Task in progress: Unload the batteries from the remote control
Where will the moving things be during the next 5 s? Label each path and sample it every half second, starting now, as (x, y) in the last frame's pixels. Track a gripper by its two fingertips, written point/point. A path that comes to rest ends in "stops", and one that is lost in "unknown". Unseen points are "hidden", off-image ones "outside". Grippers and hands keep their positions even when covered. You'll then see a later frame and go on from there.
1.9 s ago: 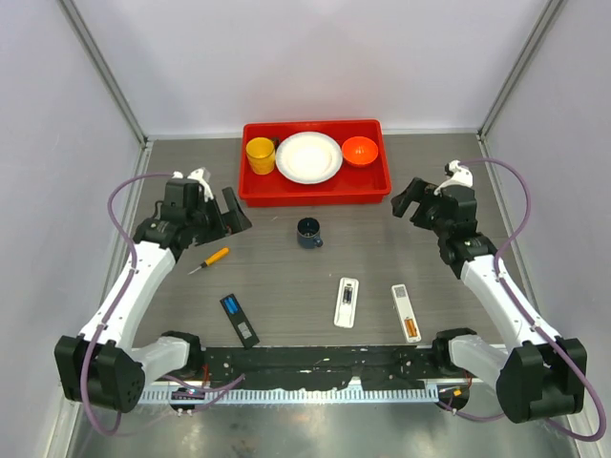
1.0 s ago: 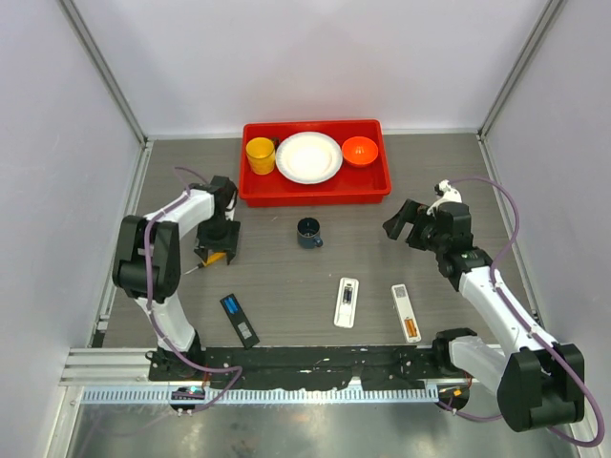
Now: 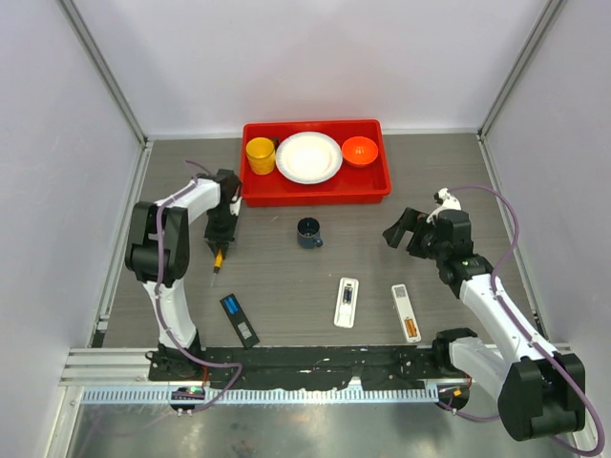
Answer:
orange-handled screwdriver: (218, 263) (260, 219) (311, 214) (326, 215) (351, 204) (368, 202) (369, 203) (360, 202) (311, 198) (336, 209) (339, 217)
robot's left gripper: (221, 256)/(222, 256) (257, 204)/(258, 204) (318, 203)/(319, 203) (329, 200)/(333, 201) (304, 203)/(320, 210) (337, 227)/(361, 238) (350, 221)/(364, 228) (358, 225)/(358, 225) (314, 220)/(314, 220) (336, 237)/(336, 237) (340, 244)/(340, 244)
robot's right gripper: (385, 234)/(413, 242) (367, 204)/(388, 204) (317, 219)/(328, 210) (321, 212)/(323, 210) (340, 201)/(344, 201) (363, 198)/(367, 201) (364, 200)/(369, 203) (360, 200)/(369, 204) (347, 202)/(373, 205) (328, 199)/(341, 194) (342, 194)/(346, 192)

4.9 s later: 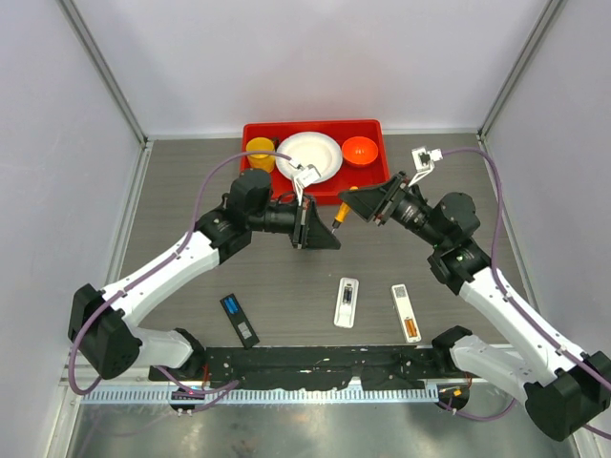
orange-handled screwdriver: (339, 217) (341, 219) (343, 221) (333, 216) (317, 212) (320, 217) (324, 223) (324, 226) (335, 237) (361, 271) (372, 279)
robot's left gripper: (340, 244)/(340, 244) (336, 238)/(343, 248) (344, 224)/(351, 233) (345, 223)/(346, 224) (319, 219)/(320, 219) (329, 229)/(329, 230) (329, 231)/(330, 232) (330, 233)/(330, 235) (313, 228)/(324, 234) (261, 263)/(287, 267) (271, 295)/(299, 303)
robot's right gripper: (339, 194)/(345, 191) (341, 196)/(344, 195) (344, 198)/(347, 198) (343, 198)/(354, 199) (348, 196)/(359, 200) (327, 206)/(330, 204) (327, 204)/(328, 203) (328, 202)/(328, 201) (339, 210)/(341, 210) (367, 248)/(371, 248) (380, 255)/(384, 255)

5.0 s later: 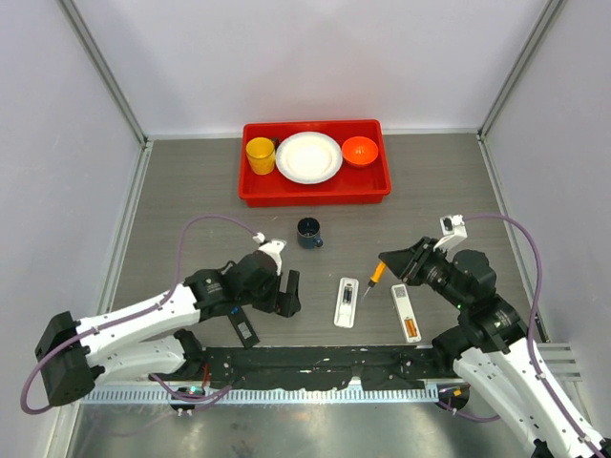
orange-handled screwdriver: (373, 280) (387, 267) (388, 259) (379, 254) (380, 253) (376, 249) (373, 246) (371, 244) stops
white remote with black batteries: (347, 302) (347, 302) (348, 302) (351, 302) (351, 297) (351, 283) (348, 282) stops
small black battery: (347, 295) hidden hidden hidden hidden hidden hidden (352, 277) stops
robot's left gripper: (272, 297)/(299, 305) (316, 299)/(347, 313) (329, 302)/(357, 315) (322, 304)/(345, 318) (332, 303)/(345, 313) (328, 276)/(341, 288) (325, 278)/(340, 295) (328, 279)/(341, 294) (329, 279)/(344, 296) (326, 276)/(340, 292) (326, 276)/(337, 288)
robot's right gripper: (381, 255)/(385, 256) (403, 240)/(408, 241) (397, 234)/(402, 235) (388, 229)/(392, 231) (387, 230)/(391, 231) (384, 225)/(389, 227) (380, 223)/(384, 224) stops

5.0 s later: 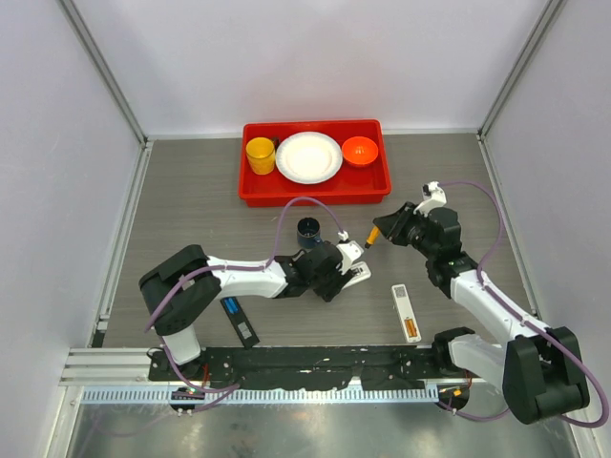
orange-handled screwdriver: (368, 243) (362, 246) (356, 241) (355, 240) (351, 238) (350, 238) (349, 238) (349, 239) (349, 239) hidden hidden
white remote with black batteries: (347, 280) (337, 269) stops
small black battery: (353, 275) (343, 263) stops
robot's left gripper: (326, 276)/(337, 288) (315, 268)/(327, 278) stops
robot's right gripper: (377, 221)/(381, 222) (369, 224)/(373, 225) (360, 218)/(365, 219) (360, 216)/(365, 216) (356, 215)/(361, 215) (355, 215)/(359, 215) (353, 216)/(358, 216) (351, 218)/(355, 218) (353, 218)/(358, 218) (346, 219)/(352, 218) (352, 219)/(357, 219)

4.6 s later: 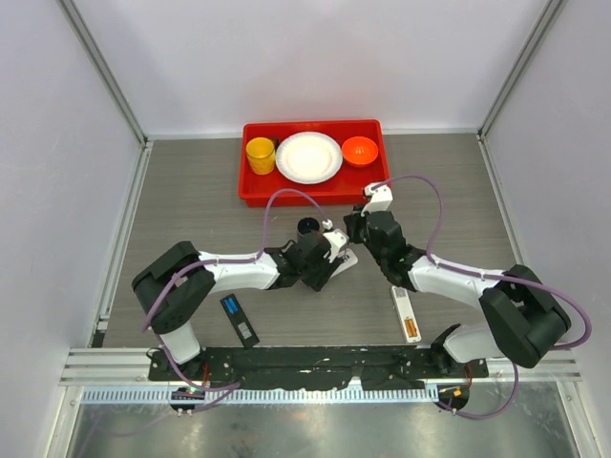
robot's right gripper: (347, 219)/(352, 218) (354, 219)/(359, 219) (358, 224)/(363, 224) (348, 227)/(352, 227) (354, 228)/(359, 228) (365, 220)/(371, 221) (362, 220)/(367, 221) (359, 220)/(364, 221) (350, 221)/(354, 222) (349, 226)/(354, 227) (360, 219)/(365, 221)

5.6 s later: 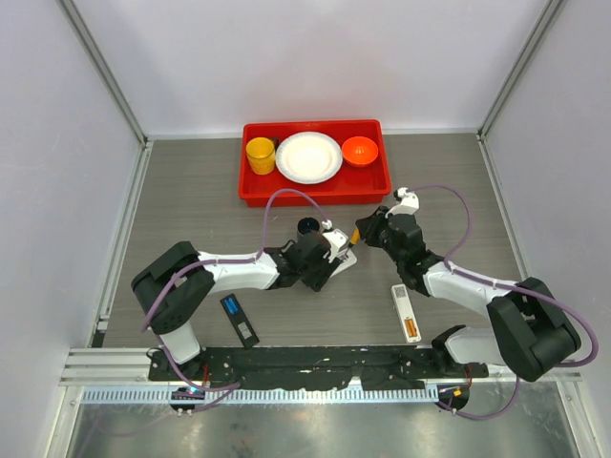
orange-handled screwdriver: (351, 243) (348, 242) (345, 241) (351, 242) (349, 244) hidden hidden hidden (337, 244) (340, 242) (342, 241)
small black battery: (341, 260) (341, 260) (341, 260) (341, 260) (341, 260) (341, 260) (341, 260) (355, 279) (379, 308) (390, 317) (388, 316)
robot's right gripper: (359, 222)/(364, 223) (353, 221)/(357, 222) (352, 221)/(357, 222) (360, 221)/(365, 222) (357, 223)/(362, 224) (345, 227)/(350, 228) (343, 227)/(348, 227) (342, 224)/(347, 224) (343, 224)/(347, 224) (346, 223)/(351, 223) (348, 221)/(353, 222)

